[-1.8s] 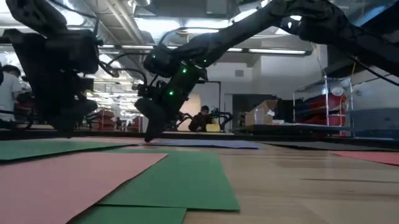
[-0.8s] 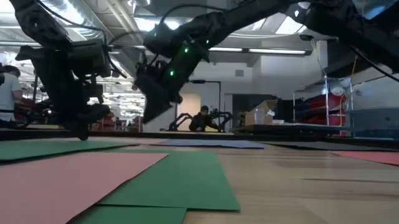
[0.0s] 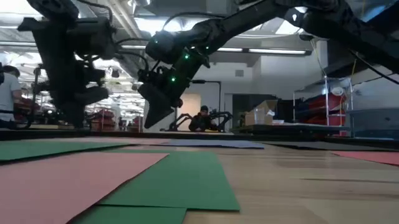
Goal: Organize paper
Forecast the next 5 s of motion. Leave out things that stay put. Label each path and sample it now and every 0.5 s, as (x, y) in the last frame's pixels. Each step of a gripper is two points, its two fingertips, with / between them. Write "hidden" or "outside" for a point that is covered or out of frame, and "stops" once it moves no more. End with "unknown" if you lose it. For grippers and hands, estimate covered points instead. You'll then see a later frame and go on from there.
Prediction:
green paper sheet: (156, 179) (156, 179) (156, 179) (156, 179) (156, 179) (156, 179) (170, 125) (182, 70) (175, 65) (173, 65) (166, 65)
pink paper sheet: (58, 180) (58, 180) (58, 180) (58, 180) (58, 180) (58, 180) (60, 134) (62, 87) hidden hidden hidden
green paper sheet: (118, 212) (118, 212) (118, 212) (118, 212) (118, 212) (118, 212) (108, 171) (97, 129) (97, 121) stops
pink paper sheet: (106, 141) (106, 141) (109, 141) (113, 141) (116, 141) (119, 141) hidden hidden hidden hidden hidden
left gripper: (77, 129)/(82, 128) (47, 129)/(51, 128) (59, 135)/(63, 134) (65, 139)/(69, 138) (49, 132)/(55, 131) (33, 126)/(40, 123) outside outside outside outside outside
right gripper: (144, 128)/(148, 128) (150, 133)/(154, 133) (160, 136)/(164, 136) (166, 139)/(170, 139) (155, 136)/(159, 137) (143, 134)/(147, 134) (141, 133)/(145, 134) (141, 133)/(145, 134) (140, 133)/(144, 133) (136, 129)/(140, 129) (126, 119)/(129, 119)

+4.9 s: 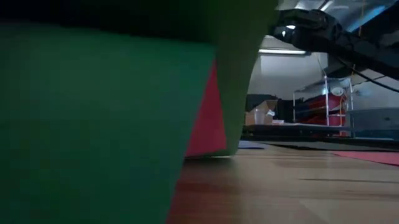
green paper sheet: (168, 65) (153, 114) (138, 189) stops
green paper sheet: (97, 124) (97, 163) (100, 223) hidden hidden hidden hidden hidden hidden hidden hidden
left gripper: outside outside (35, 89)/(42, 85) (55, 81)/(62, 78) (50, 88)/(57, 86) (52, 91)/(59, 88) (43, 106)/(49, 104) (43, 123)/(48, 122) (45, 136)/(51, 135) (50, 140)/(56, 139) (63, 139)/(68, 139)
right gripper: (128, 121)/(132, 122) (121, 110)/(125, 111) (141, 111)/(145, 111) (186, 124)/(190, 124) (191, 139)/(196, 139) (181, 139)/(185, 139) (187, 138)/(191, 138) (190, 137)/(194, 137) (194, 138)/(199, 138) (196, 141)/(200, 141) (191, 144)/(196, 144)

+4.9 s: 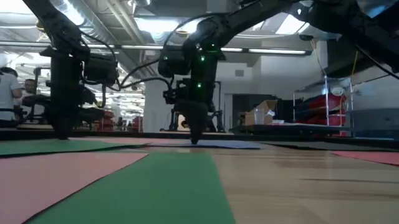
blue paper sheet: (205, 144) (203, 144) (204, 144) (208, 144) (214, 144) stops
left gripper: (60, 139)/(65, 139) (72, 139)/(76, 139) (92, 132)/(98, 131) (117, 121)/(122, 119) (89, 141)/(95, 140) (79, 141)/(85, 141) (68, 137)/(74, 137) (58, 133)/(64, 133) (48, 129)/(53, 129) (57, 132)/(63, 131) (60, 138)/(66, 137)
right gripper: (192, 144)/(196, 144) (188, 144)/(192, 144) (189, 144)/(193, 144) (191, 144)/(195, 144) (201, 143)/(206, 143) (206, 145)/(210, 145) (197, 142)/(202, 142) (188, 138)/(193, 138) (180, 135)/(185, 135) (176, 135)/(181, 135) (176, 140)/(180, 140)

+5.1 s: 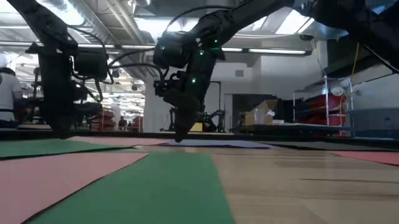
green paper sheet: (45, 147) (46, 141) (47, 135) (47, 136) (45, 147) stops
pink paper sheet: (115, 141) (116, 135) (118, 129) (116, 130) (108, 141) stops
left gripper: (60, 139)/(66, 138) (75, 130)/(81, 129) (89, 122)/(96, 120) (101, 108)/(107, 106) (109, 86)/(114, 85) (99, 108)/(104, 107) (88, 131)/(93, 130) (87, 136)/(92, 135) (89, 132)/(94, 131) (84, 141)/(89, 139) (86, 138)/(91, 136)
right gripper: (176, 142)/(180, 142) (171, 143)/(175, 143) (166, 143)/(170, 144) (163, 144)/(167, 144) (163, 144)/(168, 144) (164, 144)/(169, 144) (165, 144)/(170, 144) (167, 144)/(171, 145) (167, 144)/(172, 145) (167, 144)/(171, 145) (175, 142)/(180, 142)

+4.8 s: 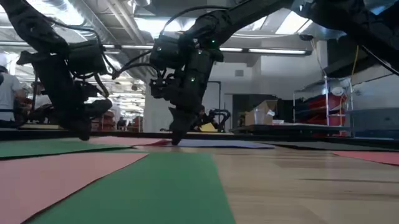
left gripper: (83, 141)/(88, 139) (90, 133)/(95, 132) (95, 128)/(100, 127) (91, 135)/(97, 134) (88, 140)/(94, 138) (93, 136)/(101, 134) (98, 135)/(105, 132) (102, 137)/(108, 136) (102, 141)/(107, 139) (102, 139)/(107, 138) (94, 133)/(100, 131)
right gripper: (172, 144)/(177, 145) (180, 138)/(185, 138) (189, 133)/(193, 133) (195, 135)/(200, 135) (197, 135)/(202, 135) (194, 135)/(198, 135) (199, 131)/(204, 131) (209, 134)/(214, 134) (213, 136)/(218, 137) (213, 138)/(218, 139) (185, 122)/(193, 131)

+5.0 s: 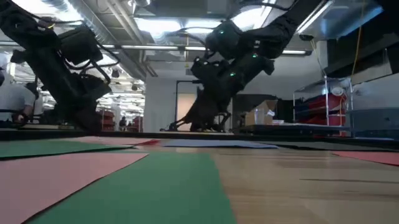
pink paper sheet: (105, 141) (104, 141) (103, 141) (101, 141) (96, 141) (94, 141) (86, 140) (74, 140) stops
red paper sheet: (130, 142) (128, 142) (126, 142) (123, 142) (122, 142) (122, 142) (119, 141) stops
left gripper: (94, 133)/(100, 131) (78, 137)/(84, 136) (64, 140)/(71, 140) (61, 138)/(67, 138) (61, 133)/(68, 132) (61, 130)/(67, 129) (60, 130)/(66, 129) (62, 128)/(67, 127) (64, 124)/(70, 122) (57, 116)/(69, 111) (17, 96)/(50, 83)
right gripper: (185, 122)/(193, 131) (182, 128)/(189, 133) (177, 130)/(182, 132) (158, 114)/(162, 118) (152, 127)/(157, 129) (149, 136)/(154, 138) (144, 138)/(148, 140) (132, 129)/(136, 133) (129, 112)/(132, 115) (136, 110)/(141, 113) (147, 107)/(155, 112)

